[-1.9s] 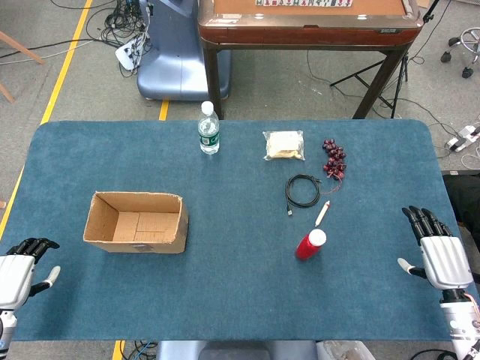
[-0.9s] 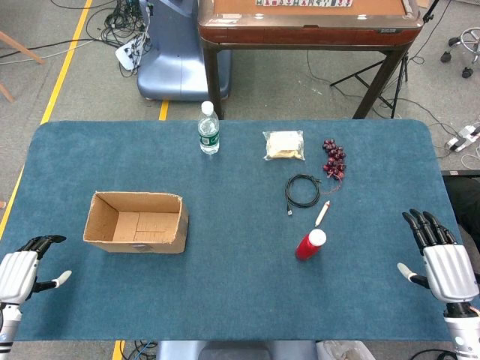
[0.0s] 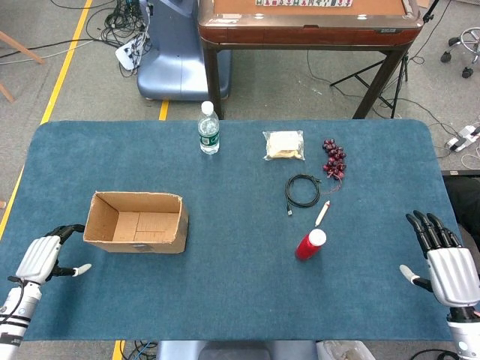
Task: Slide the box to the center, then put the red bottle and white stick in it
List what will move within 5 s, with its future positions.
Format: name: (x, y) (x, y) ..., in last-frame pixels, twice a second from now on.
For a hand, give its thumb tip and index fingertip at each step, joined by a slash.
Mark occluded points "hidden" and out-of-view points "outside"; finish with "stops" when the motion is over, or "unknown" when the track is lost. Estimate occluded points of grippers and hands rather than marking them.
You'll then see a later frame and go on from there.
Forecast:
cardboard box: (137, 222) (149, 223) (170, 224) (191, 225) (208, 223) (223, 223) (234, 222) (244, 220) stops
left robot hand: (91, 265)/(86, 228) (104, 268)/(101, 230) (122, 272)/(124, 233) (141, 275)/(146, 237) (155, 272)/(162, 234) (169, 273)/(180, 237) (178, 272)/(192, 236) (189, 273)/(204, 238) (182, 271)/(199, 233) (138, 281)/(151, 241) (107, 299)/(117, 260)
right robot hand: (401, 266)/(407, 215) (401, 266)/(407, 215) (400, 267)/(406, 216) (399, 268)/(404, 217) (398, 268)/(404, 217) (399, 268)/(404, 218) (404, 268)/(412, 216) (415, 266)/(428, 214) (419, 266)/(433, 214) (413, 261)/(424, 210) (391, 251)/(396, 204)

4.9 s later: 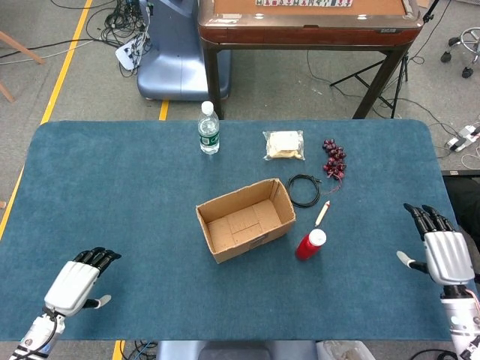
red bottle with white cap: (310, 245) (310, 245) (310, 245) (310, 245) (310, 245) (310, 245) (311, 247) (313, 248) (315, 247) (314, 244) (301, 235)
left robot hand: (110, 297)/(121, 256) (93, 308)/(100, 272) (91, 310)/(95, 278) (89, 312)/(91, 283) stops
right robot hand: (397, 253)/(404, 205) (364, 244)/(362, 199) (343, 247)/(335, 205) (324, 250)/(311, 211) (318, 254)/(304, 220) (313, 257)/(301, 227) (312, 258)/(303, 233) (312, 259)/(307, 238) (313, 259)/(309, 237) (311, 257)/(306, 234) (299, 248)/(291, 223)

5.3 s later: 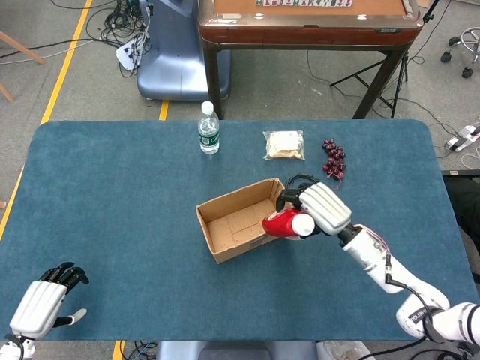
red bottle with white cap: (288, 224) (266, 211) (235, 210) (223, 216) stops
left robot hand: (85, 310)/(88, 283) (84, 309)/(85, 281) (83, 309)/(85, 281) (85, 309)/(87, 282) (85, 310)/(87, 282) (85, 310)/(87, 283) (83, 309)/(85, 282) (80, 309)/(81, 282) (74, 307)/(73, 282) stops
right robot hand: (287, 237)/(278, 211) (269, 223)/(260, 199) (266, 221)/(248, 177) (302, 201)/(297, 189) (343, 200)/(338, 195) (355, 226)/(344, 204) (349, 224)/(335, 204) (335, 225)/(321, 208) (328, 222)/(319, 211) (328, 220)/(320, 211) (328, 219)/(323, 213)

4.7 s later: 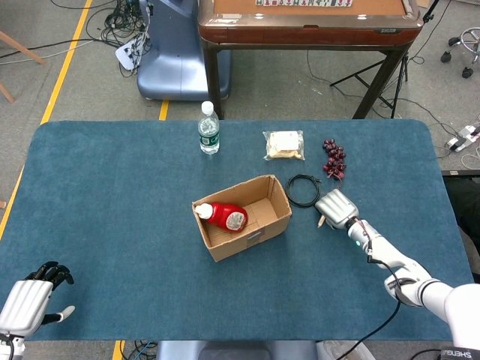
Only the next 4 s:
white stick: (325, 214) (326, 216) (327, 209) (312, 194) (277, 191) (255, 214) (262, 227) stops
left robot hand: (73, 308)/(72, 283) (73, 308)/(72, 283) (73, 307)/(72, 283) (74, 307)/(73, 283) (75, 308)/(73, 284) (74, 309)/(73, 285) (74, 308)/(73, 284) (72, 299)/(69, 275) (70, 292)/(66, 268)
right robot hand: (328, 219)/(323, 212) (329, 219)/(323, 213) (330, 212)/(323, 206) (314, 198)/(309, 190) (280, 196)/(270, 185) (263, 206)/(246, 184) (283, 200)/(269, 175) (346, 224)/(340, 200) (397, 242)/(397, 219)

